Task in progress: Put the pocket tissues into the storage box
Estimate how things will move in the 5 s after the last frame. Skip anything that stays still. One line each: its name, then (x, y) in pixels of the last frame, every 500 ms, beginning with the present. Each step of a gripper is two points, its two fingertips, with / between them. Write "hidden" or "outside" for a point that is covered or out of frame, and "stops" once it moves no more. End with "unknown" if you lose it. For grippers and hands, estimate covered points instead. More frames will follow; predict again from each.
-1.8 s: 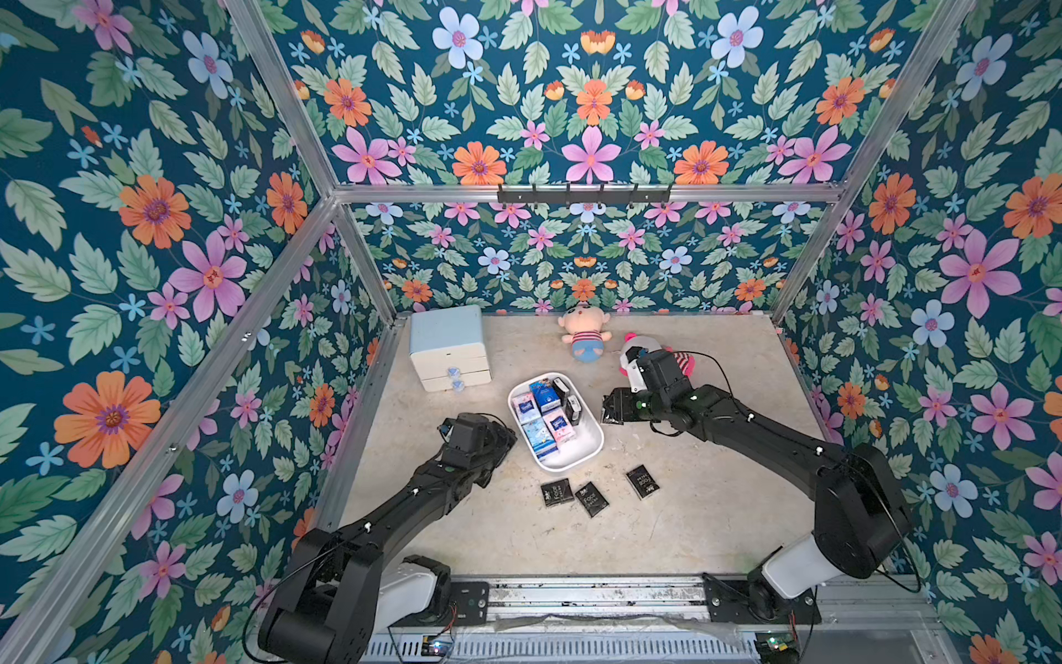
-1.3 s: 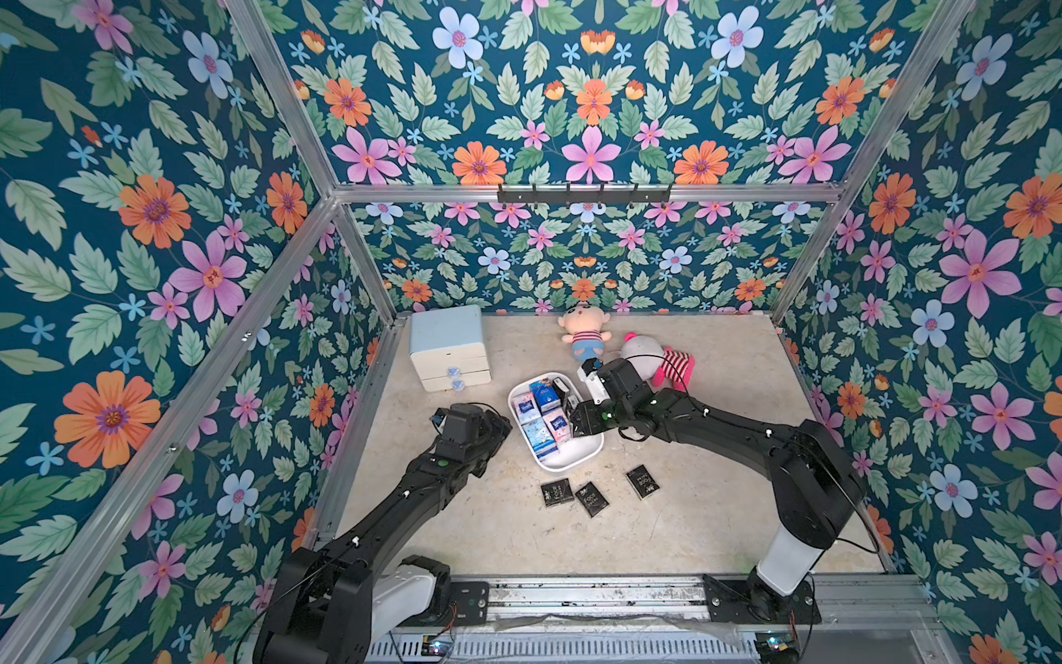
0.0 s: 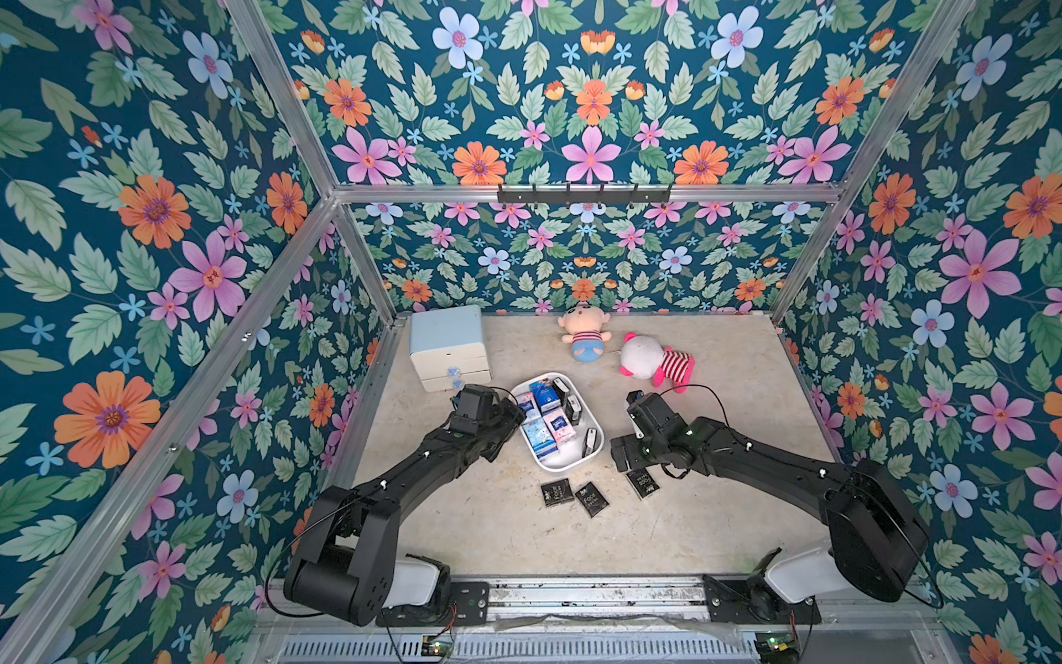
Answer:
black tissue pack: (642, 481) (642, 481) (644, 474) (619, 428) (597, 413) (579, 417) (581, 427) (583, 443) stops
left gripper: (519, 410)/(523, 420) (514, 417)/(518, 427) (512, 421)/(515, 431) (508, 412)/(513, 422) (502, 412)/(507, 422) (496, 418)/(501, 428) (497, 415)/(502, 425) stops
right gripper: (614, 445)/(621, 470) (622, 466)/(631, 493) (629, 458)/(638, 485) (608, 414)/(614, 439) (585, 400)/(593, 424) (568, 405)/(576, 428) (568, 406)/(577, 429) (568, 405)/(579, 430) (571, 412)/(582, 438) (570, 421)/(579, 442) (575, 419)/(586, 439)

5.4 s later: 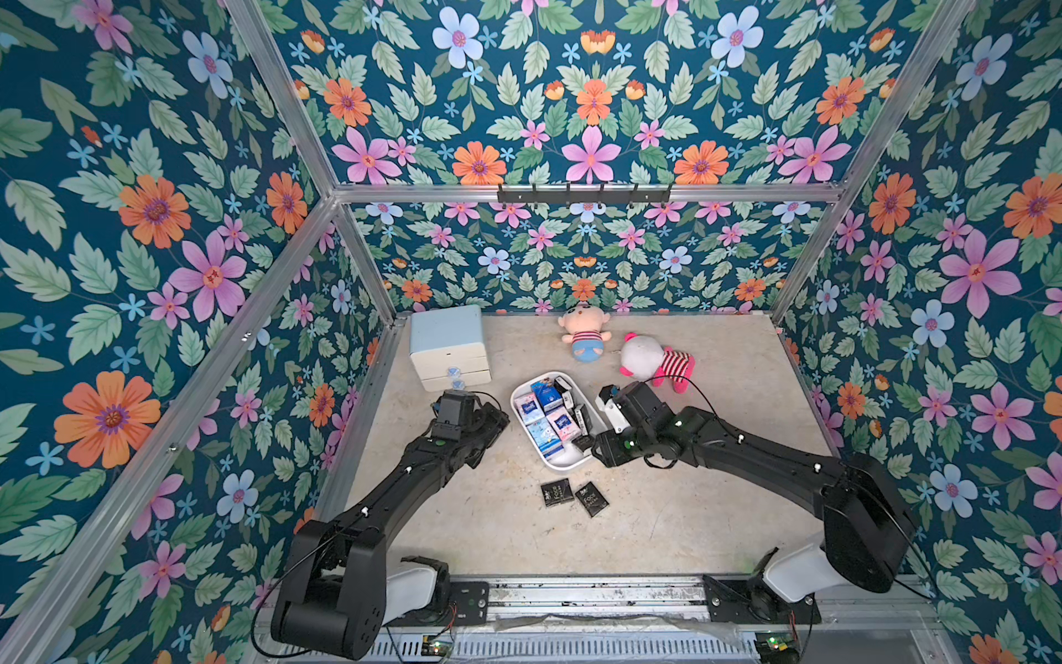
black tissue pack: (591, 498) (591, 498) (592, 503) (598, 501) (586, 469) (568, 454) (562, 458) (560, 457) hidden hidden hidden
left gripper: (503, 412)/(508, 422) (504, 410)/(509, 420) (498, 422)/(504, 433) (495, 429)/(502, 440) (497, 422)/(503, 433) (495, 420)/(502, 432) (493, 426)/(499, 438) (493, 425)/(499, 437) (486, 430)/(493, 442) stops
right gripper: (592, 445)/(606, 465) (582, 490)/(596, 512) (578, 498)/(596, 521) (585, 495)/(602, 518) (574, 462)/(589, 485) (556, 447)/(569, 469) (552, 462)/(566, 482) (561, 484)/(577, 504) (541, 484)/(555, 505) (537, 491)/(552, 510) (534, 500)/(553, 521)

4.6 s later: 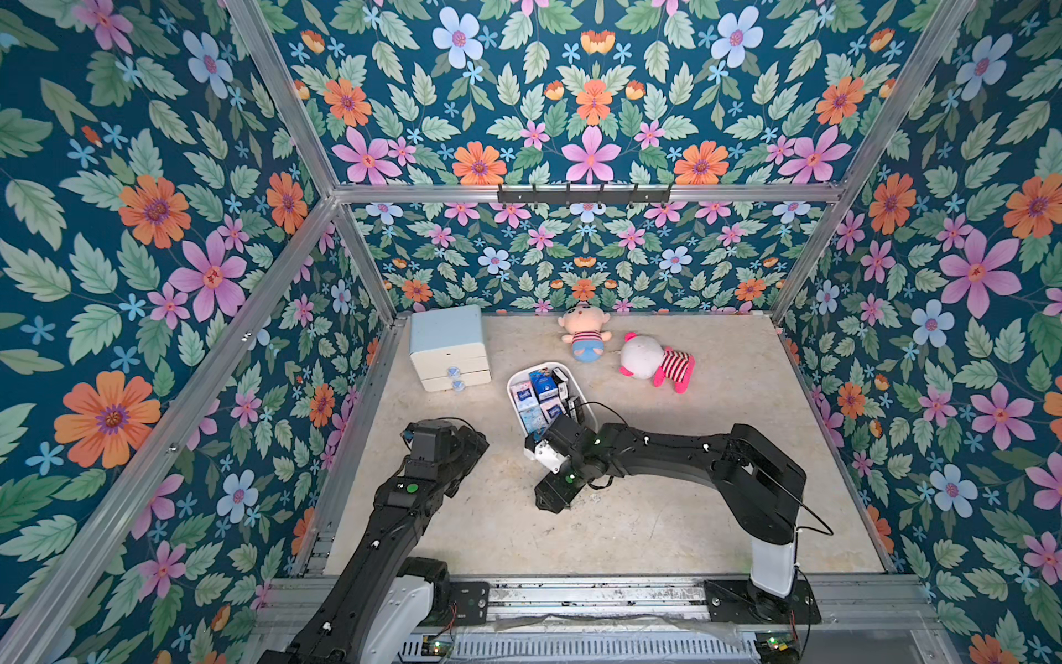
black tissue pack: (553, 496) (548, 506) (543, 490) (545, 437) (561, 414) (561, 422) (564, 425) (568, 422) (564, 413) (569, 426) (587, 433)
left gripper: (481, 433)/(488, 445) (481, 433)/(488, 445) (480, 433)/(486, 445) (474, 429)/(481, 441) (477, 426)/(484, 438) (477, 427)/(484, 439) (476, 428)/(482, 439) (475, 432)/(481, 443) (474, 430)/(481, 441) (471, 428)/(479, 440) (450, 425)/(472, 436)
right gripper: (538, 493)/(553, 511) (533, 501)/(553, 523) (529, 483)/(548, 505) (533, 429)/(548, 453) (551, 408)/(563, 428) (550, 415)/(563, 438) (553, 418)/(564, 442) (558, 413)/(568, 437) (548, 408)/(563, 426) (554, 412)/(566, 432) (597, 382)/(599, 405)

